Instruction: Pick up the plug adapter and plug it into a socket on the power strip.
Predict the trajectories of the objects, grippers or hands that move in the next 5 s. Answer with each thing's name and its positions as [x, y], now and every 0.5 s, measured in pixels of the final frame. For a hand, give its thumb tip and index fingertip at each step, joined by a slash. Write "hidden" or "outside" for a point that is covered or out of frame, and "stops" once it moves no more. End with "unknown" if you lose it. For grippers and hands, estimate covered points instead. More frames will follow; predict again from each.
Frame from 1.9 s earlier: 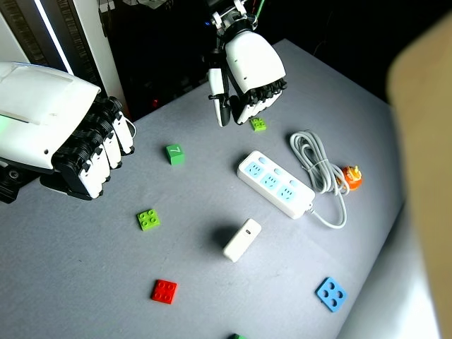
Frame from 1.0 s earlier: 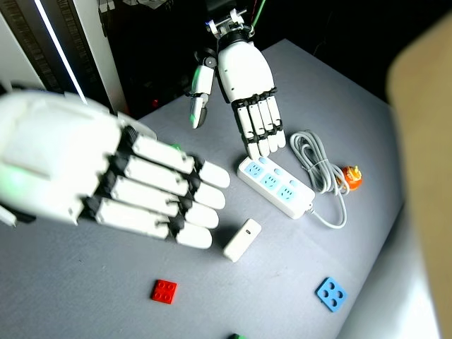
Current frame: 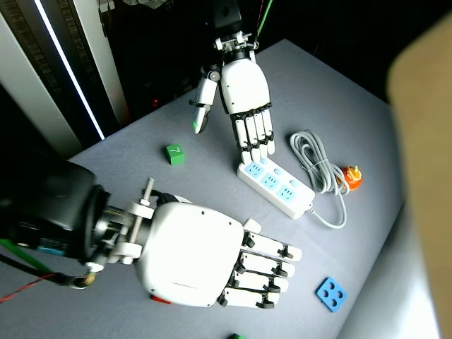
left robot hand: [216, 222]/[301, 255] [229, 221]/[301, 248] [225, 231]/[293, 255] [228, 228]/[294, 251] [230, 226]/[293, 247] [231, 226]/[290, 246] [231, 227]/[283, 246] [230, 227]/[264, 241] [235, 221]/[260, 231] [251, 204]/[276, 213] [258, 197]/[284, 204]
right robot hand: [196, 133]/[247, 164] [192, 136]/[243, 169] [195, 138]/[245, 168] [194, 140]/[245, 171] stops

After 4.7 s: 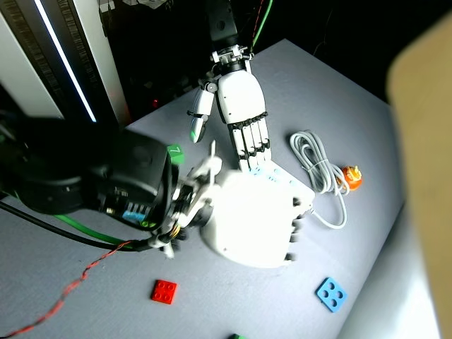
white plug adapter: hidden hidden hidden [276, 211] [292, 196] [295, 191] [295, 187] [295, 186] [294, 187] stops
left robot hand: [257, 198]/[283, 206] [258, 196]/[284, 202] [262, 194]/[288, 199] [277, 191]/[303, 199] [289, 180]/[314, 190] [291, 177]/[314, 187] [290, 174]/[313, 183] [290, 173]/[313, 182] [288, 174]/[311, 183] stops

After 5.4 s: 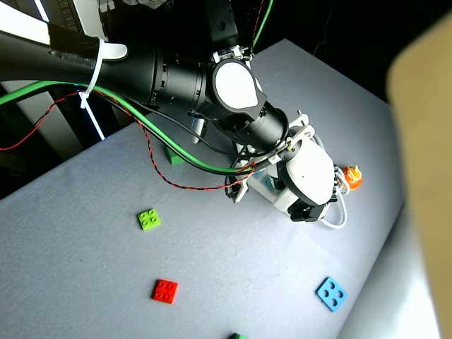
left robot hand: [287, 175]/[310, 184] [285, 177]/[308, 186] [284, 177]/[308, 186] [273, 176]/[316, 183] [260, 175]/[327, 179] [247, 173]/[338, 175] [229, 167]/[320, 175] [210, 159]/[295, 175] [196, 164]/[260, 172] [181, 168]/[226, 169] [166, 173]/[192, 166]
right robot hand: [195, 142]/[245, 172] [194, 142]/[245, 172] [194, 142]/[245, 172] [194, 142]/[245, 173] [194, 143]/[245, 173] [194, 143]/[245, 174] [202, 139]/[254, 171] [212, 134]/[266, 167] [224, 134]/[265, 154] [235, 134]/[264, 140] [247, 134]/[263, 126]

